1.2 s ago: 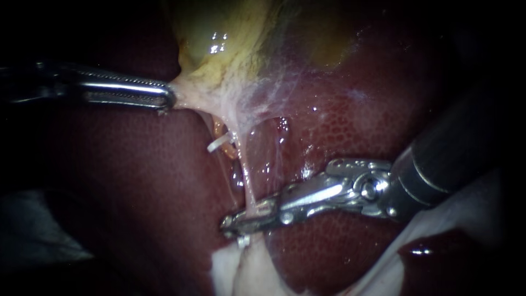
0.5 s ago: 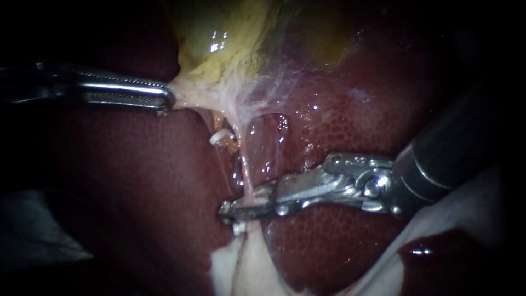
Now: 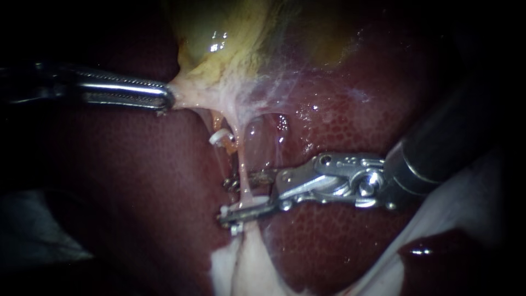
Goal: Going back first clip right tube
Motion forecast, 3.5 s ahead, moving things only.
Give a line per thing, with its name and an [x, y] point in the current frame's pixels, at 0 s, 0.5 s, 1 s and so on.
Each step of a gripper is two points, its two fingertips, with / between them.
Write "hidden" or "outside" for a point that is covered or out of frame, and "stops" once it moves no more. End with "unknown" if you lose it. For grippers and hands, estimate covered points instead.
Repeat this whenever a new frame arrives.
white plastic clip: [245, 206] [256, 200] [261, 209] [255, 211] [243, 214] [248, 205] [252, 207] [255, 208]
left gripper: [173, 92]/[171, 105] [169, 94]/[168, 106] [167, 94]/[165, 107] [166, 94]/[164, 107] [166, 94]/[164, 106] [168, 94]/[166, 107] [175, 98]/[174, 110] [183, 101]/[182, 113]
right gripper: [227, 185]/[220, 220] [237, 172]/[230, 215] [238, 184]/[231, 228] [237, 188]/[232, 234] [235, 195]/[236, 241] [251, 169]/[228, 219] [278, 159]/[264, 209] [304, 149]/[300, 200]

